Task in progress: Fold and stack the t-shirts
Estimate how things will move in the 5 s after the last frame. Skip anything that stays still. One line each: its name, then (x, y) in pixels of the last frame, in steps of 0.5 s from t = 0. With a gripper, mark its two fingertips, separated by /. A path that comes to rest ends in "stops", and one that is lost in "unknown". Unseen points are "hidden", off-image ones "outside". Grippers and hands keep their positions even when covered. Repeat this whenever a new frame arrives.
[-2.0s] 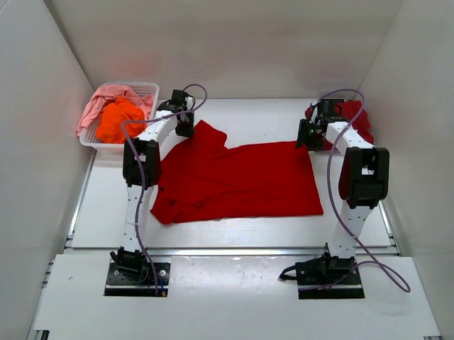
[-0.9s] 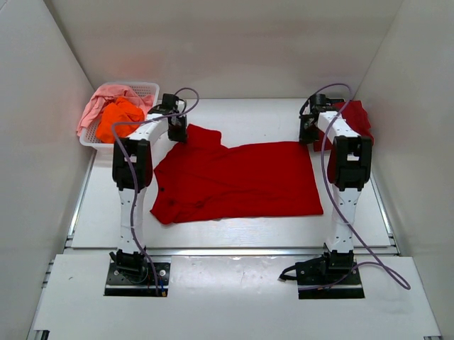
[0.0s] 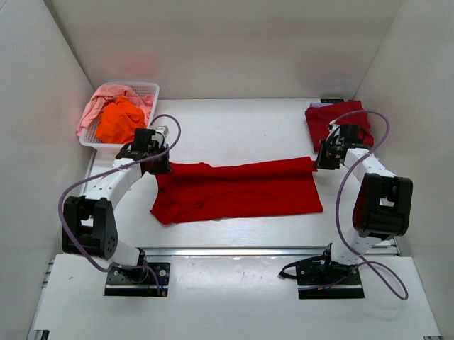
red t-shirt: (235, 191) (236, 192) (236, 192) (237, 190) (240, 179) (227, 181) (222, 181) (219, 181) (220, 181) (220, 181) (222, 176)
robot's left gripper: (171, 170)/(171, 170) (166, 184)/(168, 184) (163, 185)/(172, 184) (176, 191)/(183, 190) (198, 137)/(201, 137) (216, 129)/(217, 129) (227, 121)/(227, 121) (225, 110)/(225, 110) (207, 144)/(209, 144) (220, 150)/(222, 149) (228, 131)/(229, 131)
robot's right gripper: (314, 166)/(315, 166) (310, 180)/(313, 181) (305, 168)/(307, 168) (293, 170)/(294, 170) (288, 193)/(289, 194) (249, 215)/(250, 216) (227, 219)/(228, 219) (245, 217)/(246, 217) (256, 222)/(257, 222) (249, 227)/(251, 227) (246, 232)/(247, 232)

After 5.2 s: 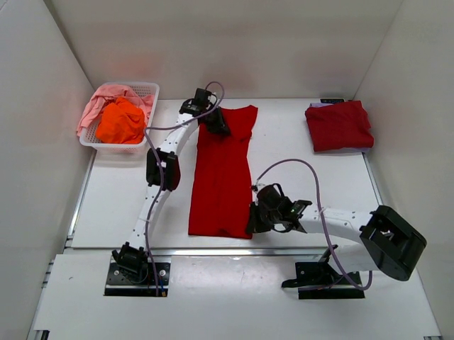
red t-shirt: (223, 174) (223, 174) (223, 175) (223, 180) (223, 184) (223, 171) (223, 161) (223, 161) (224, 171) (224, 191) (224, 177)
robot's left gripper: (227, 133)/(229, 133) (206, 142)/(212, 141) (182, 219)/(193, 217) (194, 224)/(195, 224) (193, 238)/(193, 238) (194, 208)/(194, 208) (193, 167)/(199, 162) (185, 197)/(196, 192) (195, 196)/(195, 196) (194, 228)/(194, 228) (195, 197)/(195, 197)
robot's right gripper: (246, 230)/(247, 230) (249, 200)/(259, 200) (251, 228)/(263, 229) (244, 233)/(246, 233) (249, 248)/(250, 248) (246, 211)/(247, 211) (252, 163)/(259, 165) (253, 201)/(263, 203) (247, 201)/(248, 201) (254, 232)/(255, 232) (256, 204)/(257, 204)

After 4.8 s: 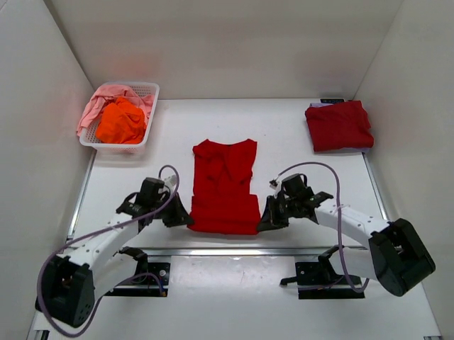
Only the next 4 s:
red t-shirt: (224, 188) (224, 166) (223, 164) (212, 164) (241, 158) (304, 136) (331, 123) stops
robot's left gripper: (193, 221)/(193, 221) (190, 140)/(198, 134) (191, 152)/(200, 143) (178, 153)/(186, 145) (181, 160)/(189, 152) (183, 160)/(191, 152) (184, 163)/(191, 154) (184, 165)/(192, 157) (185, 169)/(195, 159)
robot's right gripper: (257, 229)/(258, 229) (255, 136)/(260, 139) (252, 161)/(265, 166) (229, 165)/(230, 165) (265, 152)/(267, 152) (319, 125)/(322, 124) (350, 113)/(353, 113) (357, 118)/(360, 118) (357, 116)/(375, 115)

